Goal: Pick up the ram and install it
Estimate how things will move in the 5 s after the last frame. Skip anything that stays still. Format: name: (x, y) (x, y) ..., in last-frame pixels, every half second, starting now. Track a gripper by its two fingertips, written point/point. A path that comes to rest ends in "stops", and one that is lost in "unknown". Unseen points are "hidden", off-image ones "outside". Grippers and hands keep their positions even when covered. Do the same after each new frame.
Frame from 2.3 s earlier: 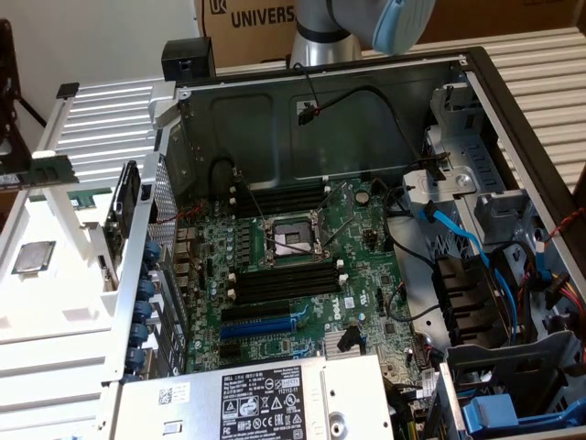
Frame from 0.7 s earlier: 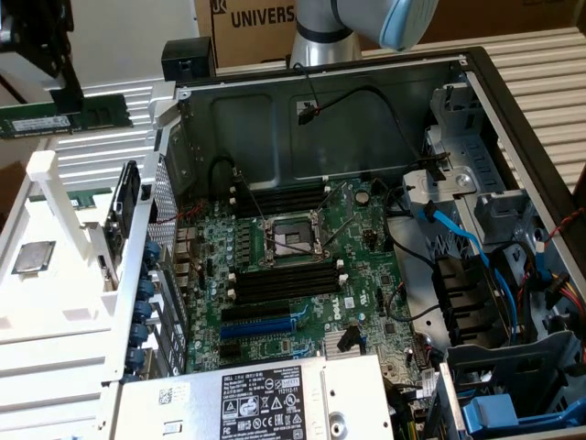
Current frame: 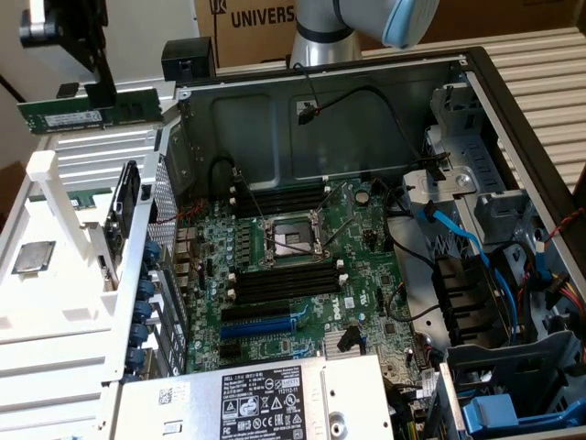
green RAM stick: (91, 111) (114, 108) (138, 106) (161, 103) (185, 103) (212, 106) (232, 116) (249, 127) (274, 139) (289, 151) (294, 161)
black robot gripper: (102, 107)/(104, 103) (126, 104)/(128, 99) (150, 101)/(151, 96) (174, 98)/(175, 93) (199, 98)/(200, 93) (227, 102)/(227, 97) (247, 111)/(247, 107) (265, 122)/(265, 118) (290, 135)/(290, 130) (306, 147)/(306, 142) (311, 157)/(310, 152)

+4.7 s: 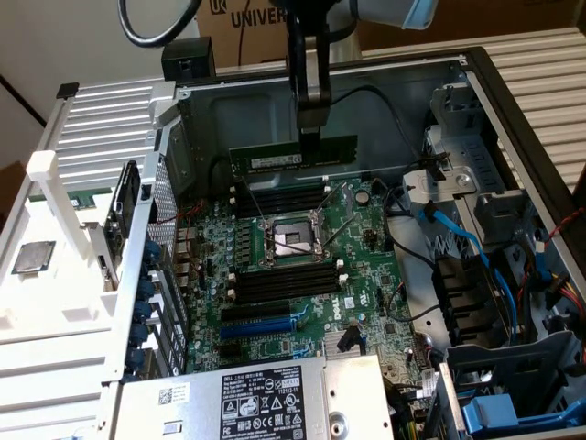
green RAM stick: (293, 156) (295, 165) (296, 173) (296, 181) (296, 181) (296, 181) (294, 184) (292, 186) (291, 191) (289, 198) (288, 205)
black robot gripper: (310, 151)/(309, 147) (311, 160)/(310, 156) (311, 169)/(310, 164) (311, 177)/(310, 172) (311, 177)/(310, 172) (311, 177)/(310, 172) (309, 179)/(308, 174) (307, 181)/(307, 176) (306, 186)/(305, 181) (304, 193)/(303, 189) (303, 200)/(302, 196)

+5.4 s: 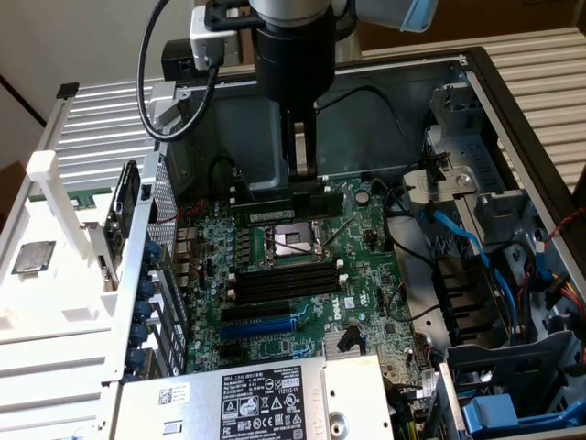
green RAM stick: (287, 211) (288, 226) (288, 233) (288, 236) (288, 240) (287, 245) (287, 249) (286, 251) stops
black robot gripper: (301, 206)/(300, 202) (302, 222)/(301, 217) (302, 228)/(301, 224) (302, 231)/(301, 226) (301, 236)/(300, 232) (301, 241)/(300, 237) (300, 246)/(299, 242) (299, 249)/(299, 244) stops

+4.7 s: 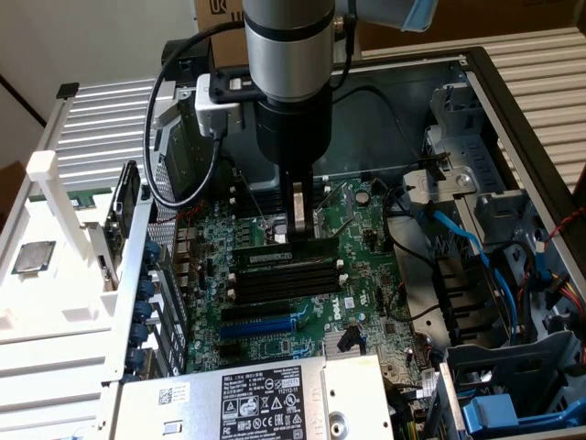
green RAM stick: (286, 253) (286, 256) (286, 257) (286, 258) (286, 260) (287, 261) (287, 263) (287, 265) stops
black robot gripper: (299, 251)/(299, 247) (299, 254)/(299, 249) (299, 255)/(299, 250) (300, 256)/(299, 252) (300, 257)/(299, 253) (301, 259)/(300, 254) (301, 260)/(300, 255) (301, 262)/(300, 257) stops

